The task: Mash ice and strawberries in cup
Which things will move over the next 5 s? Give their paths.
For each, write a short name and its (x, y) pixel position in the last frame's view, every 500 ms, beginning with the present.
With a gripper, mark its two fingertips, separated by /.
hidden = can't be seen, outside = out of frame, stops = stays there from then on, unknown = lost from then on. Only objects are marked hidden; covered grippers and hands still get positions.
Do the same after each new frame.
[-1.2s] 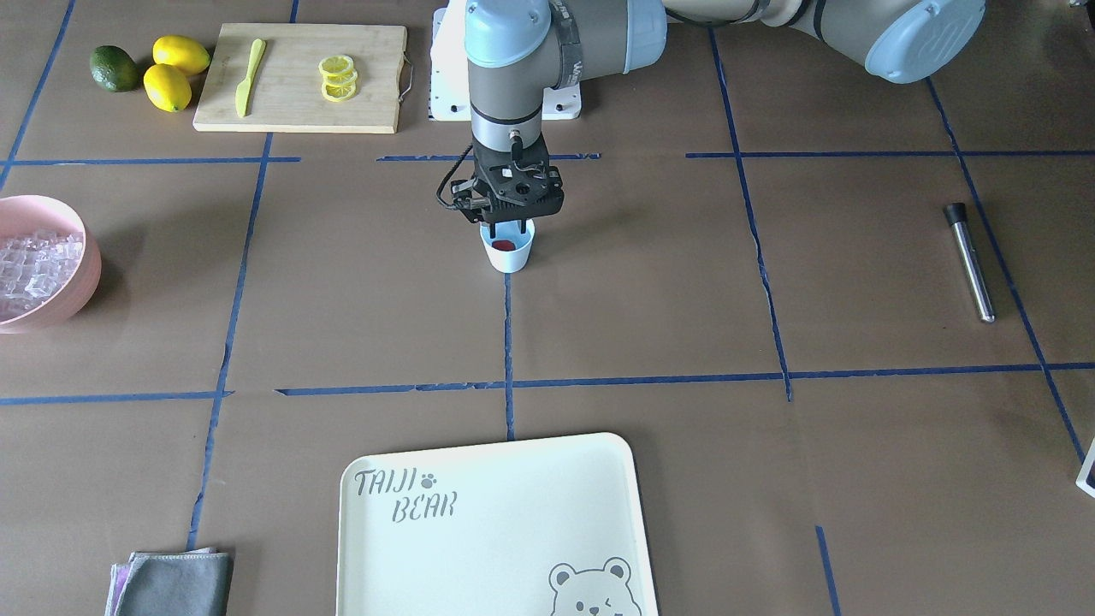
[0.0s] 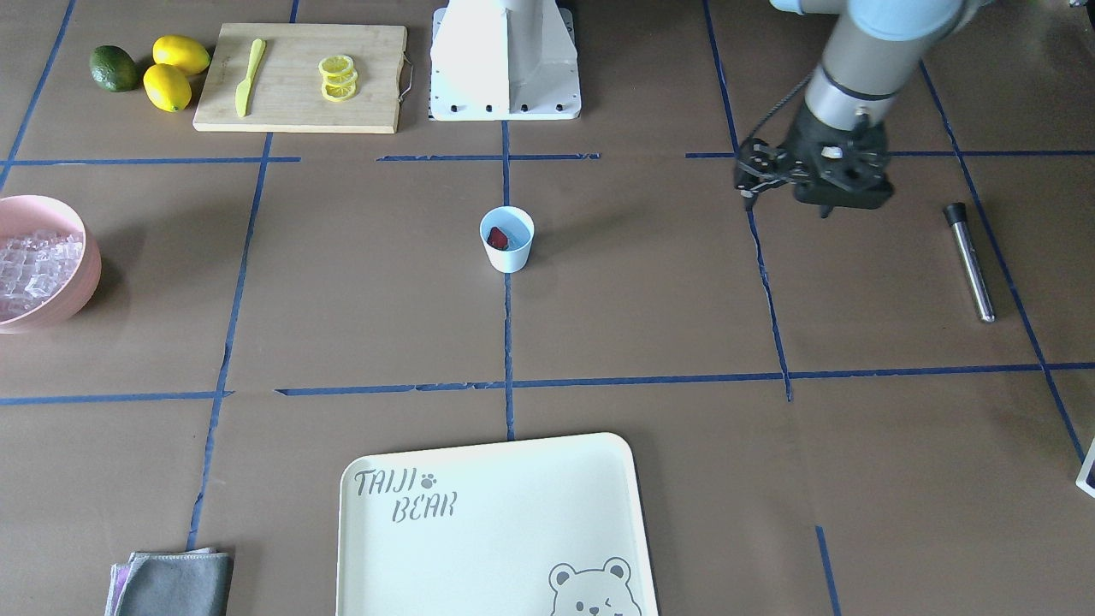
steel muddler with black tip: (970, 262) (970, 262) (970, 262) (970, 262) (970, 262) (970, 262) (970, 262) (971, 262) (965, 269) (939, 288) (895, 297)
robot's left gripper: (889, 218)/(818, 210) outside/(1029, 181) outside/(1088, 205) (1093, 264)/(1035, 261) (1039, 282)/(982, 279) (1019, 284)/(964, 280) (1007, 289)/(955, 284) (984, 294)/(965, 292) (976, 298)/(959, 296) (943, 322)/(925, 314) (894, 329)/(875, 316)

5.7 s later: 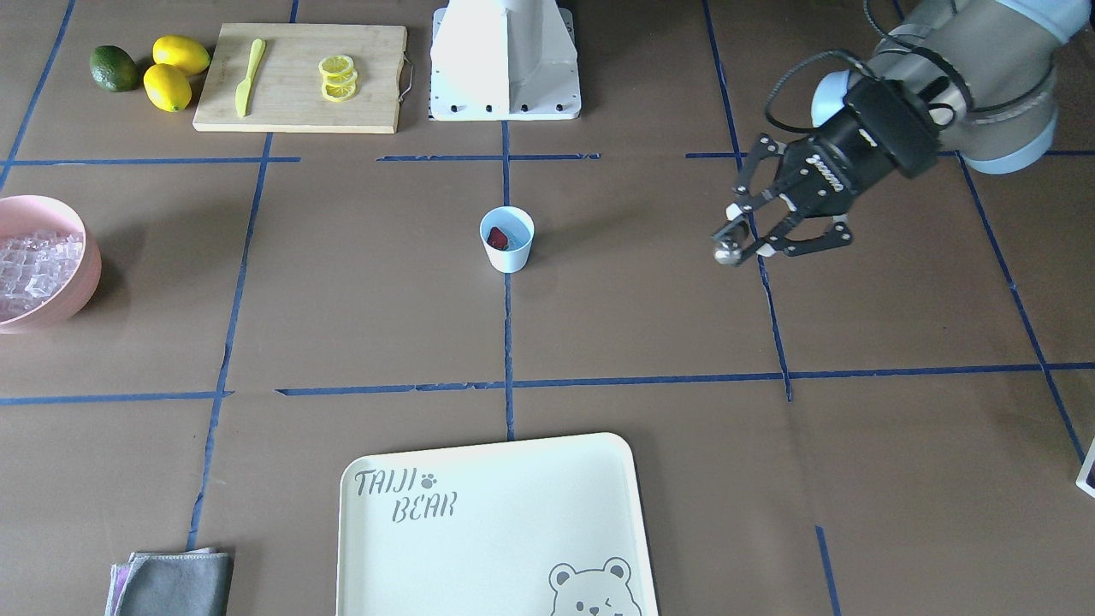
steel muddler with black tip: (732, 236) (647, 211) (562, 185) (477, 160) (483, 177) (493, 195) (495, 198) (490, 184) (496, 178) (593, 206) (712, 236)
robot's left gripper: (726, 268)/(709, 248) (538, 196)/(527, 177) (479, 166)/(470, 149) (459, 161)/(451, 143) (473, 187)/(465, 171) (487, 210)/(479, 194) (484, 208)/(475, 192) (474, 191)/(464, 174) (475, 182)/(462, 165) (562, 244)/(546, 232) (689, 291)/(675, 281)

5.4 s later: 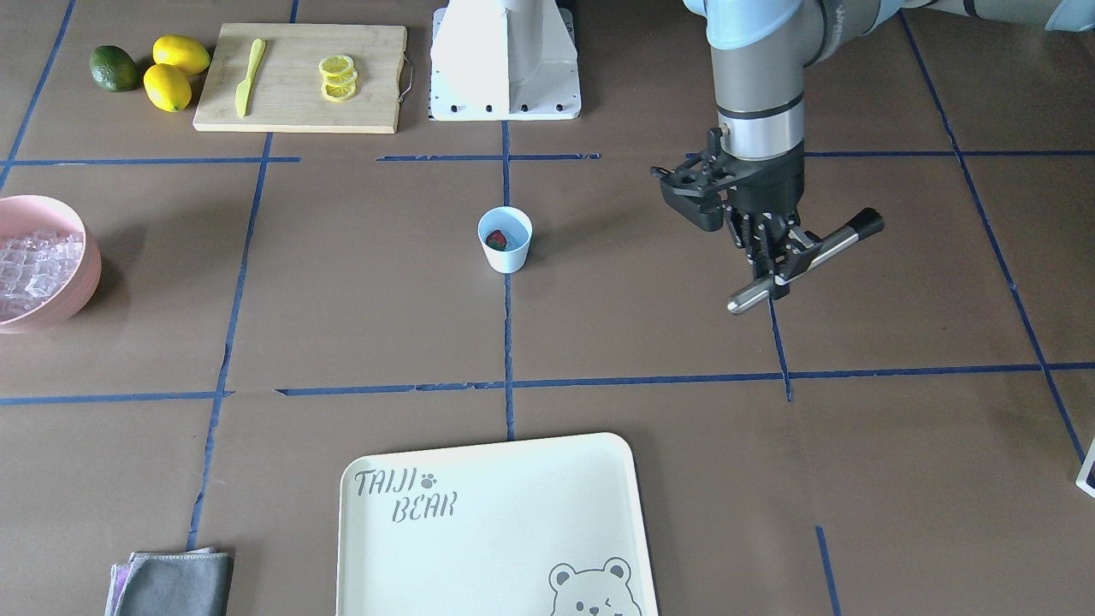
steel muddler with black tip: (806, 260) (897, 244) (988, 228) (1054, 218) (1037, 227) (1010, 239) (984, 250) (960, 260) stops
robot's left gripper: (819, 302)/(805, 290) (1006, 301)/(983, 287) (1093, 270)/(1067, 263) (1063, 252)/(1040, 253) (1054, 262)/(1033, 263) (1006, 283)/(987, 283) (986, 284)/(966, 285) (1002, 283)/(947, 284) (1037, 267)/(976, 259) outside outside

